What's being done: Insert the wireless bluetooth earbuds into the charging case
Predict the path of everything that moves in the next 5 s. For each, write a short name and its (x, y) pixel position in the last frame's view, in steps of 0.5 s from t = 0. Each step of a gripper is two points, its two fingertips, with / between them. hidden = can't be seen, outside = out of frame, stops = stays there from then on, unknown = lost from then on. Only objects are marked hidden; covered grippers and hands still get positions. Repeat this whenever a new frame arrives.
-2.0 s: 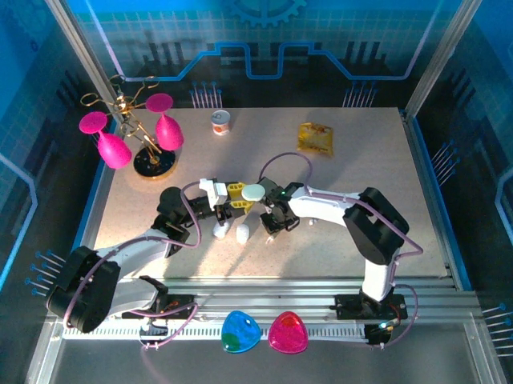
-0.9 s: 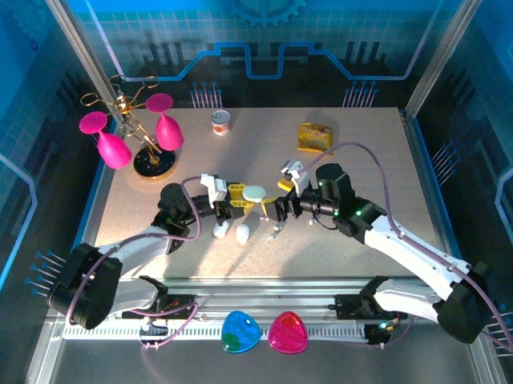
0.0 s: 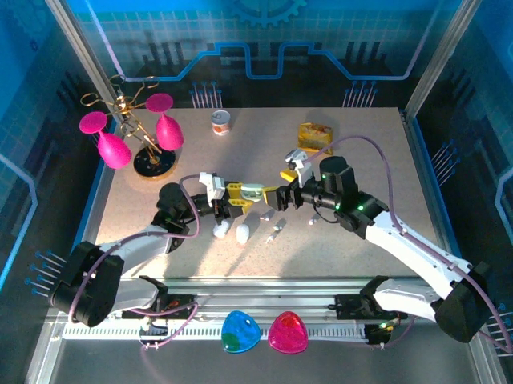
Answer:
mint green charging case: (252, 193) (253, 190) (253, 189) (251, 188) (250, 189) (249, 189) (249, 186) (249, 179) stops
robot's left gripper: (251, 192)/(252, 200) (251, 193)/(253, 202) (251, 191)/(253, 200) (250, 190)/(251, 199) (248, 190)/(250, 200) (247, 191)/(249, 200) (247, 191)/(249, 200) (247, 183)/(250, 192) stops
robot's right gripper: (265, 190)/(281, 175) (265, 183)/(281, 169) (285, 182)/(302, 174) (286, 206)/(298, 204) (275, 221)/(282, 217) (273, 226)/(277, 223) (274, 228)/(276, 226) (284, 204)/(286, 203) (260, 188)/(261, 187) (245, 182)/(247, 181) (244, 183)/(247, 181)

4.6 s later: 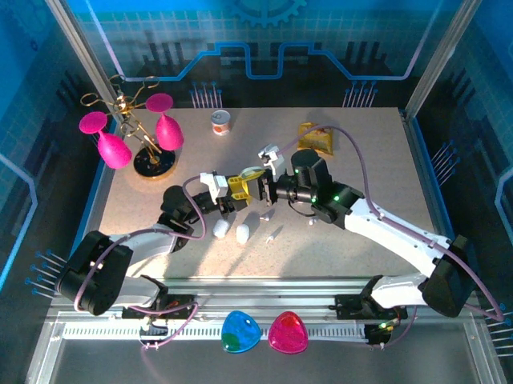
mint green charging case: (252, 178) (252, 178) (251, 178) (252, 182) (253, 188) (255, 193) (255, 190) (254, 184) (265, 180) (293, 174) (299, 167)
robot's left gripper: (251, 182)/(254, 191) (251, 183)/(254, 192) (250, 184)/(254, 192) (251, 186)/(254, 194) (252, 192)/(254, 202) (252, 193)/(255, 202) (252, 184)/(255, 193) (252, 182)/(256, 191) (248, 171)/(260, 199) (242, 182)/(258, 205) (233, 186)/(253, 205)
robot's right gripper: (245, 183)/(246, 182) (244, 182)/(248, 180) (244, 183)/(251, 178) (256, 177)/(269, 168) (258, 170)/(273, 166) (269, 186)/(282, 179) (265, 180)/(270, 186) (258, 180)/(258, 185) (269, 179)/(269, 181) (296, 171)/(299, 174) (301, 164)/(304, 167)

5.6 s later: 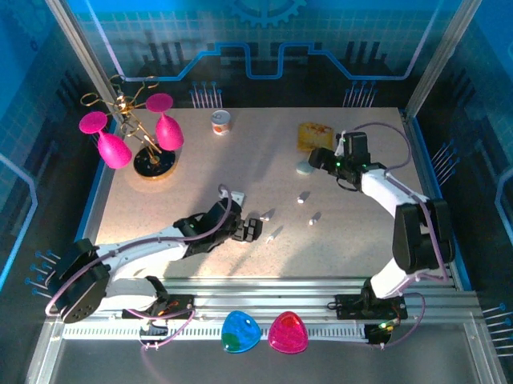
white charging case: (242, 234) hidden hidden (266, 213) (276, 214) (289, 216) (292, 202) (296, 188) (298, 179) stops
robot's left gripper: (230, 217)/(257, 224) (229, 235)/(248, 238) (235, 236)/(246, 237) (251, 220)/(259, 225) (277, 213)/(281, 222) (286, 215)/(289, 225) (285, 196)/(296, 224) (285, 178)/(297, 204) (292, 169)/(300, 189) (297, 174)/(302, 192) (298, 173)/(303, 192)
robot's right gripper: (313, 158)/(329, 165) (315, 170)/(332, 175) (315, 172)/(332, 177) (311, 172)/(325, 177) (300, 199)/(307, 207) (294, 211)/(298, 216) (297, 205)/(298, 207) (304, 176)/(304, 178) stops

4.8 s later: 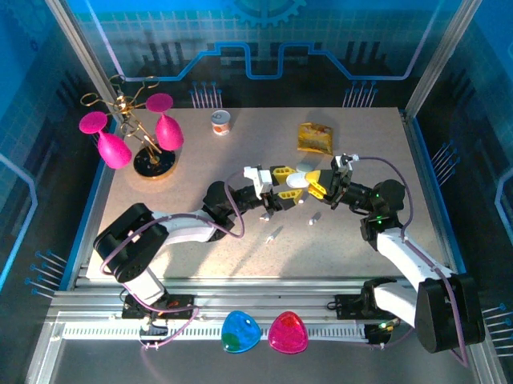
white charging case: (298, 180) (298, 179) (298, 180) (297, 179) (292, 176) (287, 181) (283, 184) (280, 186) (271, 186) stops
robot's left gripper: (298, 174)/(302, 190) (299, 175)/(304, 192) (299, 176)/(303, 190) (299, 177)/(302, 188) (291, 174)/(294, 183) (287, 179)/(289, 188) (283, 187)/(286, 197) (280, 189)/(282, 199) (271, 188)/(273, 198) (270, 190)/(273, 199) (268, 192)/(271, 202)
robot's right gripper: (307, 178)/(305, 180) (307, 176)/(306, 179) (307, 176)/(306, 178) (307, 176)/(306, 179) (311, 172)/(316, 175) (292, 189)/(309, 179) (292, 184)/(309, 176) (293, 181)/(312, 171) (313, 187)/(332, 189) (308, 211)/(324, 215) (295, 198)/(309, 200)

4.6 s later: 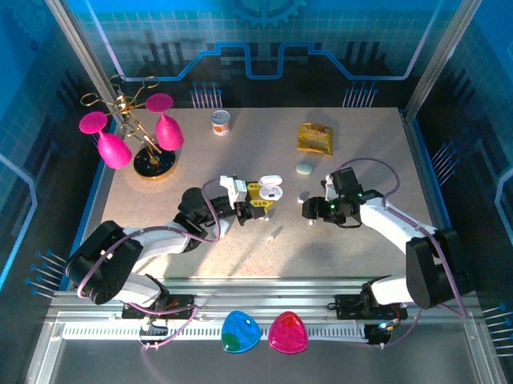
robot's right gripper: (305, 212)/(321, 216) (294, 196)/(308, 197) (298, 214)/(312, 214) (302, 225)/(315, 226) (306, 227)/(319, 227) (305, 224)/(317, 223) (291, 220)/(304, 219) (295, 217)/(310, 216) (297, 232)/(311, 230) (299, 221)/(313, 221) (297, 225)/(309, 224)

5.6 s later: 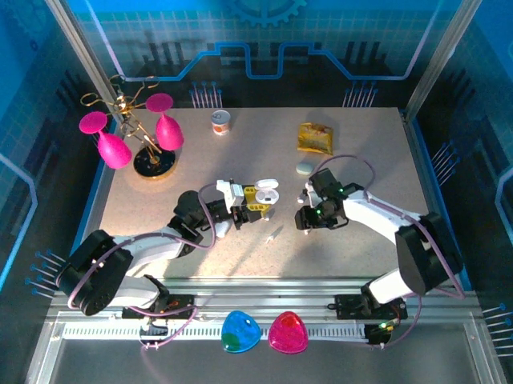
white charging case: (267, 192) (266, 192) (266, 192) (262, 191) (255, 188) (253, 189) (254, 188) (257, 187) stops
white earbud: (306, 231) (306, 231) (306, 231) (305, 231) (305, 231) (305, 231) (302, 227) (294, 215) (286, 204) (274, 217) (281, 213)
white earbud: (270, 239) (270, 239) (270, 239) (270, 239) (270, 239) (270, 239) (270, 239) (270, 239) (270, 239) (274, 254) (280, 259)
robot's left gripper: (266, 193)/(269, 203) (266, 193)/(269, 203) (266, 193)/(269, 203) (266, 193)/(268, 203) (253, 188)/(257, 198) (252, 190)/(256, 199) (253, 191)/(257, 200) (258, 189)/(261, 198) (259, 188)/(262, 197) stops
robot's right gripper: (300, 225)/(312, 224) (300, 227)/(311, 228) (298, 231)/(308, 231) (300, 226)/(311, 224) (303, 229)/(309, 228) (301, 228)/(306, 227) (301, 225)/(305, 225) (298, 208)/(301, 208) (286, 198)/(288, 200) (283, 196)/(285, 197) (295, 206)/(301, 206)

